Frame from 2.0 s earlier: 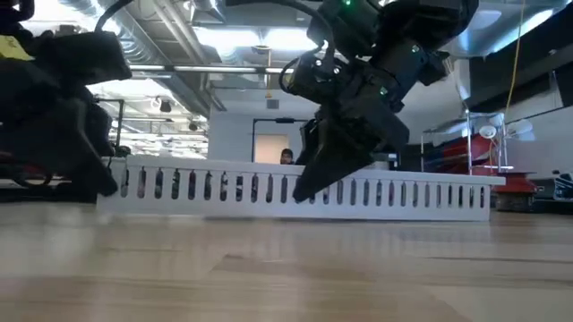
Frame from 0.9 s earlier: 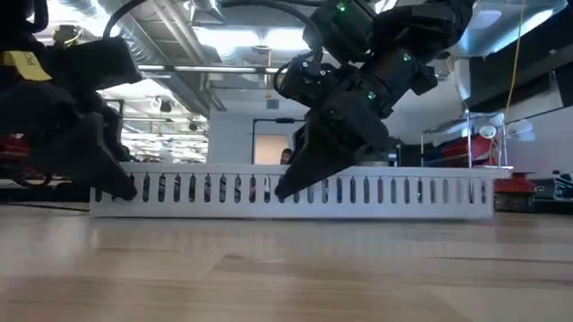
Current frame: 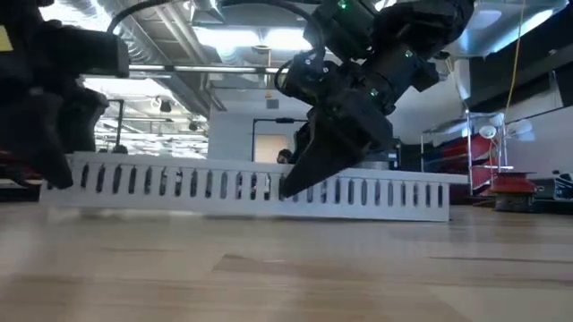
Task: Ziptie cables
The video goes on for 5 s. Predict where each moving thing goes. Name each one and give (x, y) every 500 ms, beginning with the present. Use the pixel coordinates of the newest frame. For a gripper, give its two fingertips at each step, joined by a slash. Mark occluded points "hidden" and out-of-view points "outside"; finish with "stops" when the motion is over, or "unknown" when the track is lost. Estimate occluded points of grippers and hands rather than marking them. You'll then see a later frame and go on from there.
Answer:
white slotted cable duct: (248, 189) (274, 187) (280, 194) (280, 194) (276, 193) stops
white duct cover: (270, 168) (296, 168) (301, 175) (300, 175) (296, 175) stops
black cable bundle: (186, 185) (212, 184) (229, 192) (229, 192) (226, 191) stops
left gripper: (66, 186)/(90, 182) (101, 174)/(121, 167) (80, 171)/(127, 164) (55, 157)/(83, 162) (42, 143)/(73, 155) (20, 177)/(50, 175) (50, 208)/(71, 209) (82, 188)/(96, 185) (88, 194)/(101, 189) (86, 202)/(101, 199) (121, 132)/(137, 130)
right gripper: (283, 195)/(284, 182) (239, 166)/(237, 158) (237, 171)/(234, 165) stops

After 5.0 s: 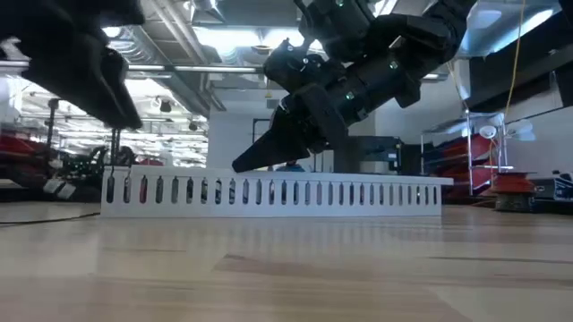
white slotted cable duct: (271, 193) (271, 193) (275, 193) (279, 193) (287, 194) (296, 194) (306, 195) (312, 194) (314, 194) (298, 193) (298, 193)
white duct cover: (292, 175) (292, 175) (296, 175) (299, 175) (303, 175) (306, 175) (310, 175) (312, 174) (314, 174) (298, 176) (298, 176)
black cable bundle: (222, 193) (222, 194) (224, 194) (227, 194) (233, 194) (240, 195) (247, 195) (252, 194) stops
left gripper: (124, 128)/(140, 126) (87, 170)/(107, 166) (99, 191)/(107, 186) (109, 193)/(114, 187) (118, 192)/(124, 186) (128, 192)/(133, 187) (136, 192)/(141, 187) (141, 191)/(145, 186) (124, 149)/(148, 157) (167, 72)/(172, 70) (172, 93)/(176, 90)
right gripper: (235, 171)/(232, 165) (235, 171)/(232, 165) (235, 171)/(231, 165) (235, 171)/(231, 165) (221, 170)/(217, 164) (203, 170)/(199, 163) (183, 169)/(179, 162) (212, 130)/(208, 123) (240, 129)/(236, 121) (292, 75)/(288, 68) (276, 106)/(272, 100)

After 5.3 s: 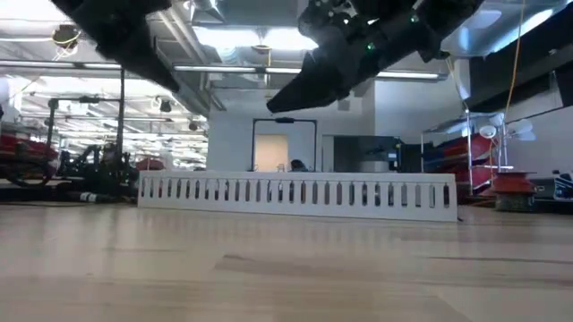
white slotted cable duct: (298, 193) (298, 193) (298, 193) (302, 194) (331, 195) (339, 195) (338, 195) (331, 195) (323, 195) (313, 195) (311, 195)
white duct cover: (298, 176) (298, 176) (298, 176) (302, 176) (331, 176) (338, 176) (337, 176) (330, 176) (323, 176) (312, 176) (310, 176)
black cable bundle: (254, 193) (254, 193) (254, 193) (258, 193) (284, 194) (291, 194) (290, 194) (285, 194) (280, 194) (286, 194) (299, 194)
left gripper: (176, 92)/(179, 89) (172, 41)/(176, 38) (162, 45)/(165, 41) (196, 83)/(200, 79) (240, 114)/(245, 107) (260, 155)/(263, 148) (262, 164)/(266, 157) (262, 164)/(267, 157) (256, 174)/(260, 168) (246, 177)/(252, 172) (244, 176)/(250, 172)
right gripper: (271, 112)/(267, 106) (280, 86)/(276, 79) (324, 101)/(321, 96) (414, 167)/(411, 160) (469, 169)/(466, 164) (540, 176)/(535, 170) (532, 201)/(527, 193) (500, 223)/(496, 215) (490, 223)/(486, 216) (518, 225)/(513, 219) outside

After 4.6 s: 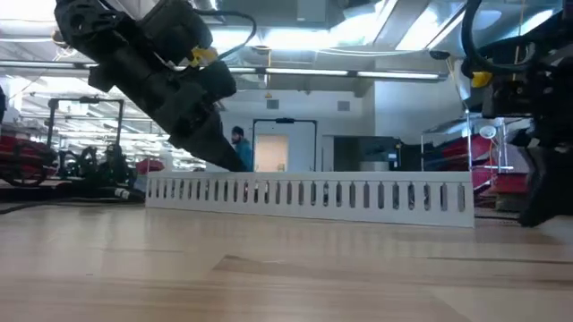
black cable bundle: (288, 194) (301, 194) (312, 194) (318, 194) stops
left gripper: (244, 177)/(250, 173) (244, 176)/(250, 172) (246, 175)/(251, 171) (242, 157)/(247, 152) (229, 111)/(234, 105) (216, 65)/(220, 58) (130, 78)/(178, 55) (121, 88)/(164, 60) (119, 99)/(158, 66) (117, 110)/(152, 71) (117, 112)/(152, 74)
right gripper: (525, 225)/(519, 220) outside outside outside outside (385, 93)/(396, 92) (408, 75)/(452, 93) (422, 62)/(461, 92) (435, 66)/(471, 102) (449, 74)/(483, 116) (452, 76)/(485, 118)

